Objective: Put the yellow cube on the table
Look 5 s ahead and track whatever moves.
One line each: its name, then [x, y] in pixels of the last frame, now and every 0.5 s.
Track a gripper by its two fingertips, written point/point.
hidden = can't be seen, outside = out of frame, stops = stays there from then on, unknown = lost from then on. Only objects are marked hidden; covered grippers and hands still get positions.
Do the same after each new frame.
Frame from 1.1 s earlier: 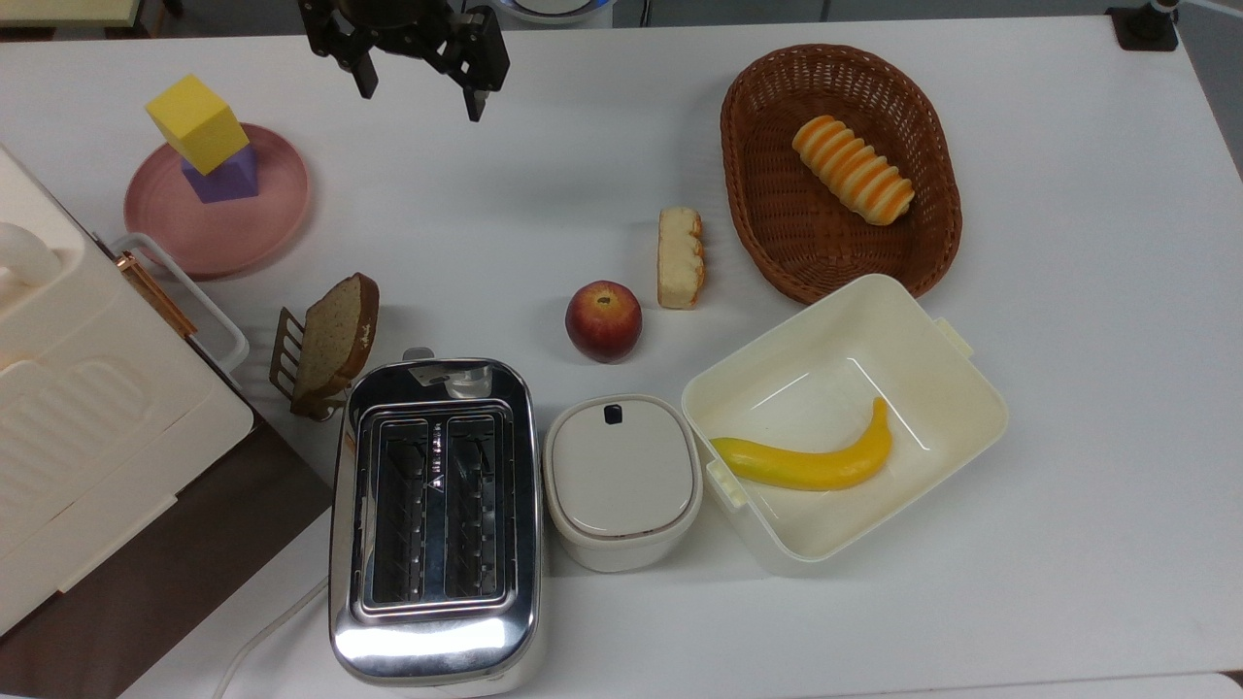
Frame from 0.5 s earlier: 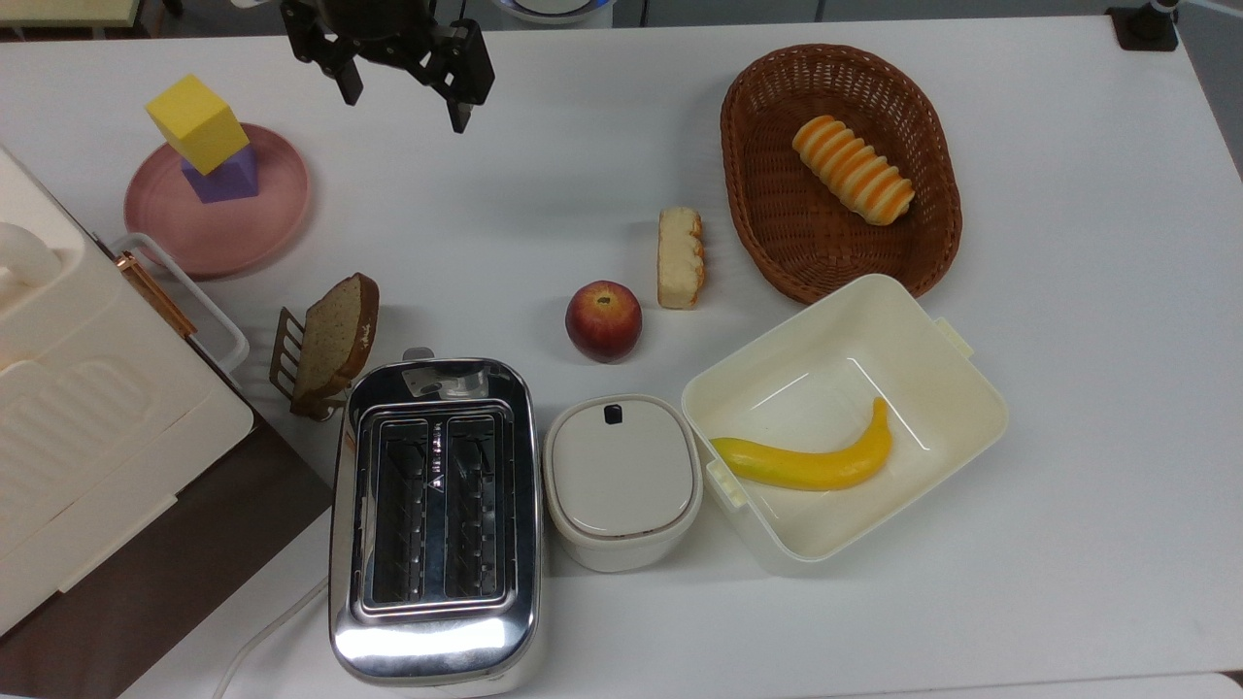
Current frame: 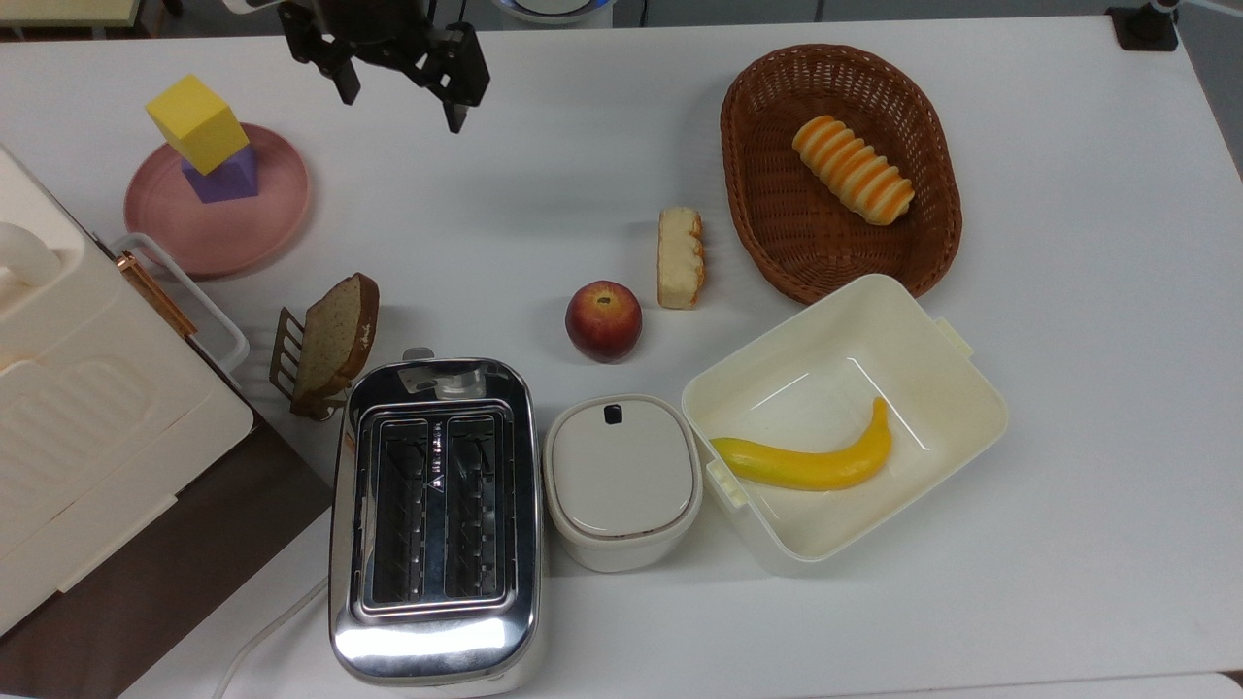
yellow cube: [196, 124] [196, 124] [196, 124] [196, 124] [196, 124] [197, 126] [217, 131] [326, 145] [473, 180] [501, 195] [493, 204]
gripper: [357, 95]/[453, 121] [261, 64]/[330, 109] [161, 64]/[211, 111] [147, 83]/[199, 129] [160, 99]/[211, 144] [168, 118]/[209, 148] [173, 121]/[209, 146] [289, 139]/[332, 160] [482, 181]/[533, 194] [473, 187]/[529, 201] [454, 178]/[539, 199]

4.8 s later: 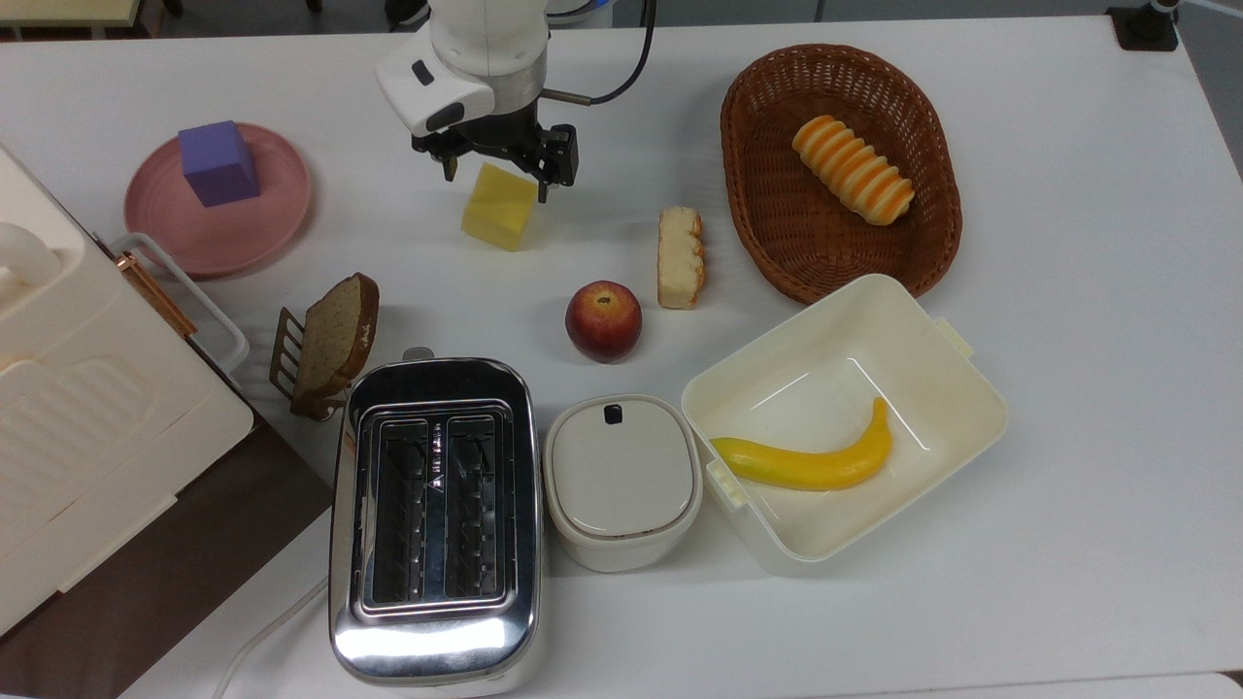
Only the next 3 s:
gripper: [455, 178]/[539, 199] [446, 177]/[532, 199] [300, 82]/[397, 114] [306, 37]/[402, 61] [370, 57]/[469, 75] stops

